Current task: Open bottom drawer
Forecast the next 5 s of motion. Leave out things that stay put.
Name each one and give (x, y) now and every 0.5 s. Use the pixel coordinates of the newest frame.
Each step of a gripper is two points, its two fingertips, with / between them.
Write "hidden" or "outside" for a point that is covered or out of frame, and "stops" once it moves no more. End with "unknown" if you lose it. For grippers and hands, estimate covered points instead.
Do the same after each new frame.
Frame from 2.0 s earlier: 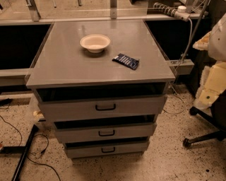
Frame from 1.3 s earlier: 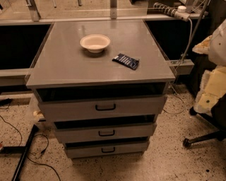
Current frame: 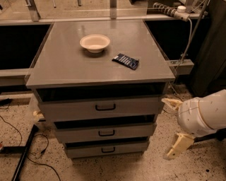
robot gripper: (162, 100)/(166, 157) (161, 103)/(165, 159) (159, 111)/(161, 164) (163, 119)/(159, 167) (165, 124)/(160, 167) (158, 124)/(156, 166) (154, 126)/(155, 168) (148, 129)/(150, 170) (144, 132)/(147, 171) (140, 136)/(143, 172) (137, 136)/(141, 170)

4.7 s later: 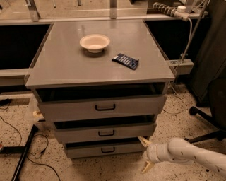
robot gripper: (138, 137)/(142, 173) (137, 136)/(141, 169) (135, 137)/(139, 169) (133, 139)/(137, 170) (133, 139)/(135, 169) (133, 138)/(133, 168) (133, 138)/(132, 166) (134, 138)/(132, 165) (136, 138)/(132, 163) (137, 138)/(132, 161) (136, 138)/(131, 157)

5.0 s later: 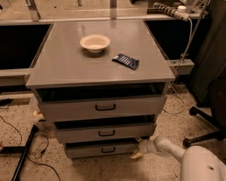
gray drawer with black handle: (107, 148) (107, 148) (107, 150) (107, 151) (107, 150) (107, 150) (107, 151) (107, 153) (107, 154) stops
robot gripper: (136, 138)/(131, 157) (133, 139)/(131, 151) (132, 142)/(131, 151) (132, 145)/(132, 152) (132, 145)/(132, 151) (133, 144)/(133, 153) (135, 144)/(134, 158) (136, 147)/(135, 156) (137, 150)/(136, 159) (137, 152)/(137, 160) (138, 154)/(137, 161)

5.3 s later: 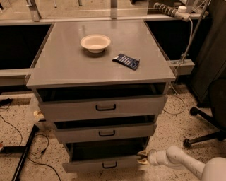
gray drawer with black handle: (108, 156) (108, 154) (108, 155) (108, 156) (107, 158) (107, 159) (108, 159) (108, 159) (108, 160) (108, 161) (108, 162)
robot gripper: (138, 153)/(137, 161) (140, 148)/(138, 170) (140, 149)/(138, 168) (139, 154)/(138, 164) (140, 158)/(139, 167) (140, 162)/(140, 169) (141, 162)/(140, 169) (141, 159)/(140, 171) (143, 158)/(141, 176) (145, 161)/(143, 177) (144, 166)/(143, 175)

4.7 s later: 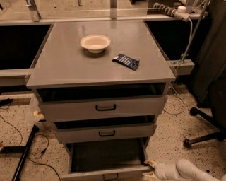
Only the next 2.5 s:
robot gripper: (144, 162)/(143, 174) (144, 167)/(144, 176) (145, 170)/(144, 177) (145, 170)/(144, 177) (144, 170)/(144, 177) (147, 162)/(146, 180)

